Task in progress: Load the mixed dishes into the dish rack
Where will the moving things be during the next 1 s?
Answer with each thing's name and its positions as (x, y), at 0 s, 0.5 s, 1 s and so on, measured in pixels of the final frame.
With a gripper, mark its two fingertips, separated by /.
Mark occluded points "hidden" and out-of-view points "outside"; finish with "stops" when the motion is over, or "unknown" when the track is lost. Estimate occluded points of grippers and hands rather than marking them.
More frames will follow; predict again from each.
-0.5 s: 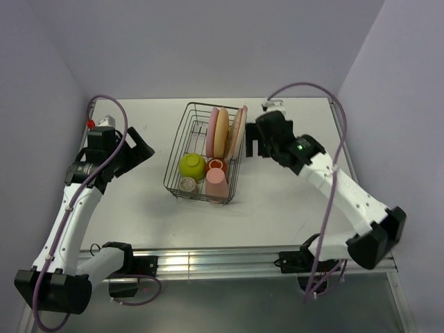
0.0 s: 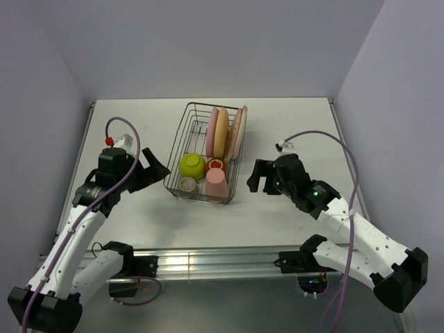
robot's left gripper: (148, 180)/(168, 171) (155, 190)/(169, 180) (161, 196)/(171, 187)
robot's right gripper: (248, 181)/(270, 182) (242, 192)/(260, 192) (242, 195)/(257, 194)

